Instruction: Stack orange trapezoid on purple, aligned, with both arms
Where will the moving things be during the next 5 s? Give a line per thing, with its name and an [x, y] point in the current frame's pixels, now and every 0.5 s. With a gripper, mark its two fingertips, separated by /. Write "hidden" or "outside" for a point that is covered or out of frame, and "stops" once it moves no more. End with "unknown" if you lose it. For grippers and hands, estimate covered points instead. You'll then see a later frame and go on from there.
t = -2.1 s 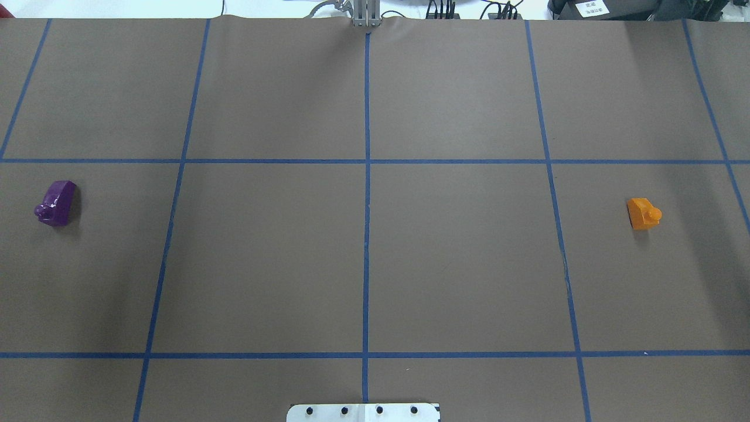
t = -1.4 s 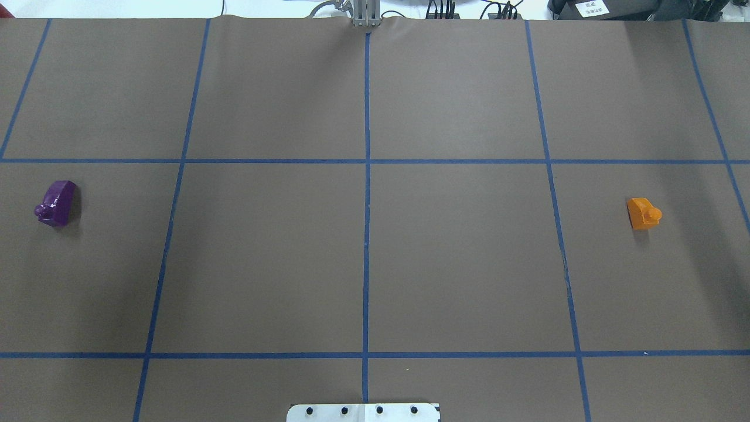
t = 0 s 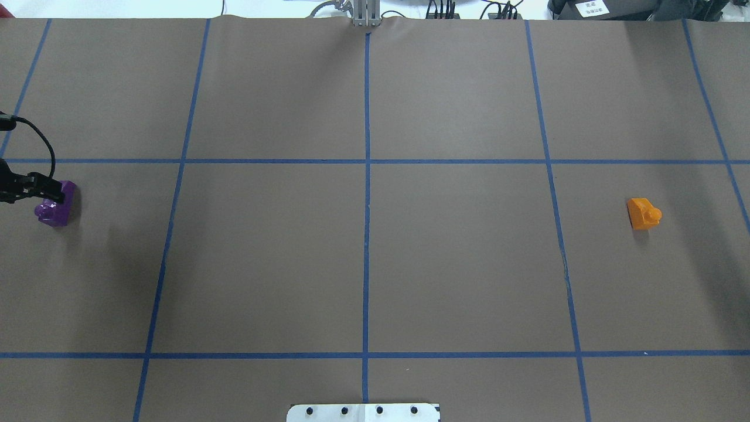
purple trapezoid block: [56, 204] [57, 204] [63, 203] [133, 192] [202, 181] [291, 168] [360, 169] [365, 180] [362, 185] stops
robot's left gripper: [15, 199]/[61, 199] [31, 211]/[74, 212] [49, 211]/[73, 212] [68, 204]/[85, 205] [162, 181]/[177, 185] [280, 174]/[294, 181] [351, 172]/[364, 180] [354, 181]/[366, 190] [351, 184]/[367, 196] [344, 154]/[379, 177] [296, 114]/[339, 137]
robot's right gripper: outside outside outside outside outside outside outside outside outside outside [698, 154]/[741, 157]

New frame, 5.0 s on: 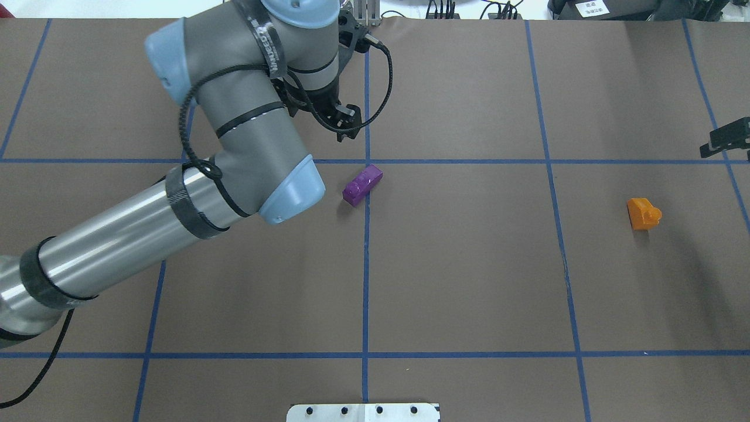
orange trapezoid block: [643, 213] [643, 213] [643, 213] [643, 213] [643, 213] [642, 205] [574, 170] [485, 127] [404, 120] [367, 153] [355, 171]
robot's left gripper: [300, 115]/[342, 138] [239, 109]/[287, 132] [229, 111]/[277, 133] [228, 113]/[276, 136] [229, 115]/[276, 138] [229, 115]/[276, 138] [214, 112]/[262, 135] [135, 94]/[181, 119] outside/[43, 109] outside outside
robot's right gripper: [702, 152]/[745, 155] [651, 187]/[692, 191] [625, 209]/[666, 210] [618, 212]/[658, 212] [621, 214]/[655, 215] [625, 213]/[639, 213] [612, 164]/[626, 167] [500, 116]/[517, 121] [394, 115]/[408, 125] [363, 150]/[374, 162] [350, 168]/[361, 180]

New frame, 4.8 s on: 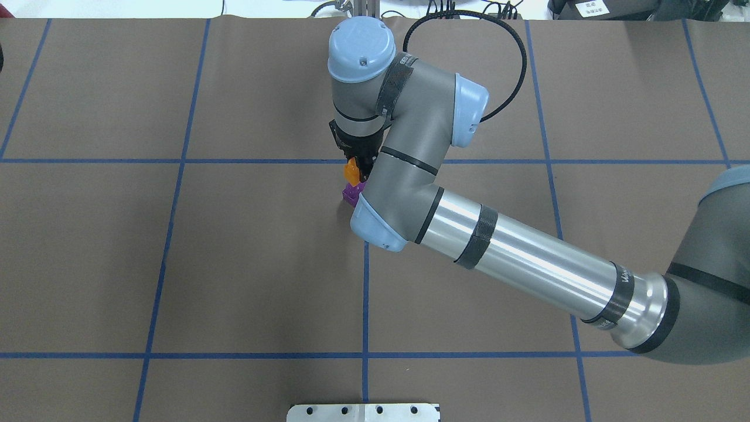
orange trapezoid block: [356, 170] [354, 174] [354, 176] [354, 178] [354, 180] stops
robot's right gripper: [352, 165]/[363, 177] [348, 170]/[359, 181] [348, 172]/[358, 183] [348, 175]/[358, 186] [348, 176]/[358, 187] [347, 179]/[357, 190] [347, 180]/[357, 191] [338, 172]/[358, 193] [332, 135]/[363, 168] [429, 125]/[477, 144] [619, 124]/[672, 124]

